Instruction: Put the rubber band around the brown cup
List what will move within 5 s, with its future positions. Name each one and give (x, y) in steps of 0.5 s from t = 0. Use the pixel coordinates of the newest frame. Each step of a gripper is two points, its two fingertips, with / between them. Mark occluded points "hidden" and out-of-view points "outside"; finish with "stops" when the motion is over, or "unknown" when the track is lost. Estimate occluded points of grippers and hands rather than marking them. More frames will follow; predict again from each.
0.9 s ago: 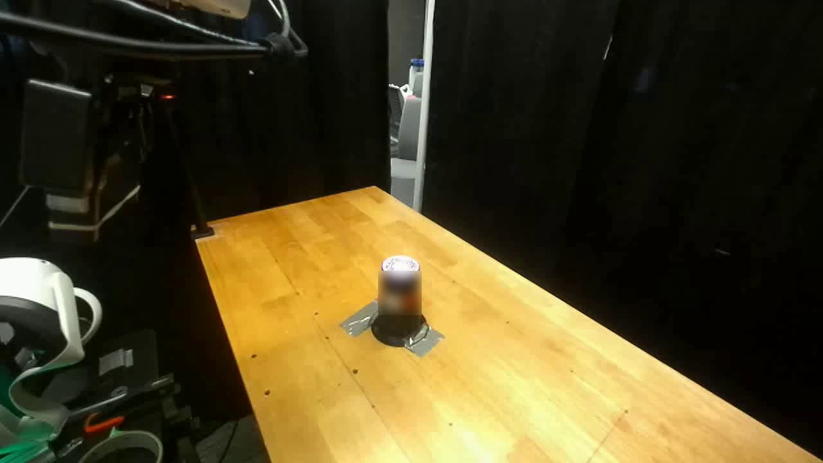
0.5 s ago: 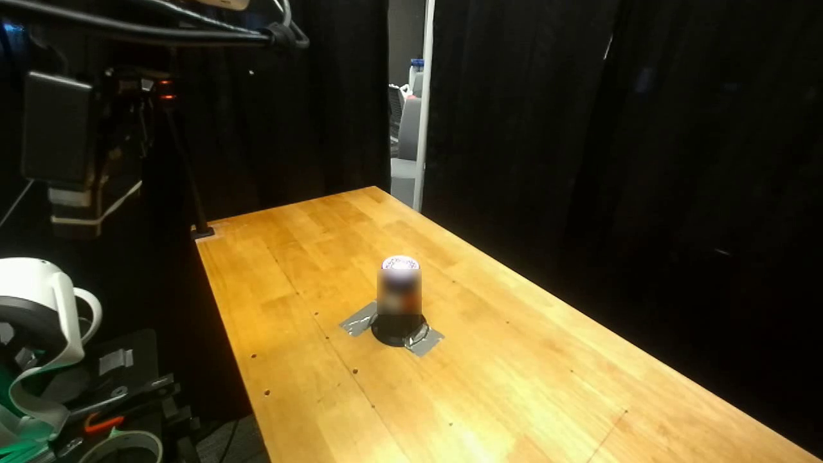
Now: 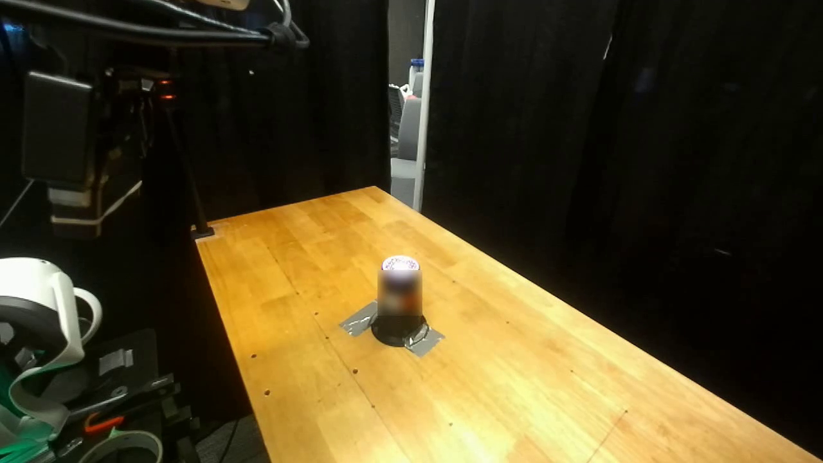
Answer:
rubber band: (99, 208) (218, 202) (307, 220) (356, 235) (380, 247) (404, 258) (407, 268) (400, 273) (393, 275) (390, 277) (388, 279)
gripper: (83, 235)/(125, 198) (214, 221)/(227, 188) (311, 232)/(307, 215) (385, 258)/(377, 239) (413, 271)/(404, 250) (413, 278)/(404, 258) (414, 291)/(404, 270) (401, 291)/(388, 269) (394, 292)/(381, 269) (389, 298)/(379, 273) (369, 297)/(367, 286)

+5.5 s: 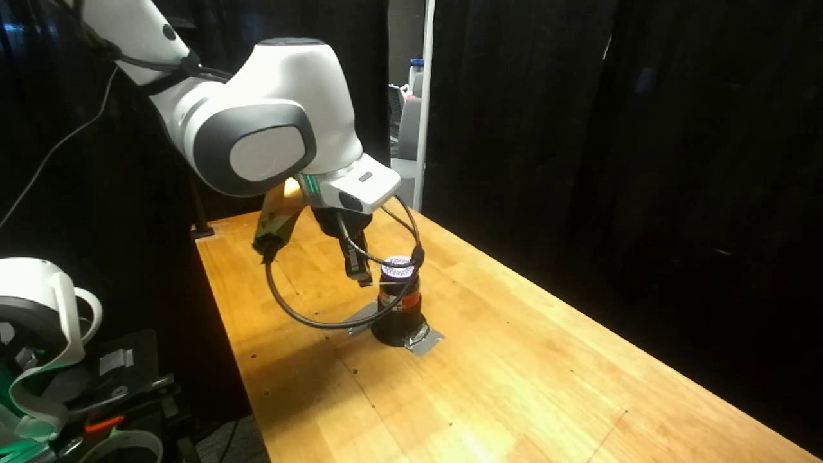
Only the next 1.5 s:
gripper: (365, 283)/(365, 280) (360, 271)/(358, 266) (365, 256)/(363, 252) (309, 276)/(304, 263)

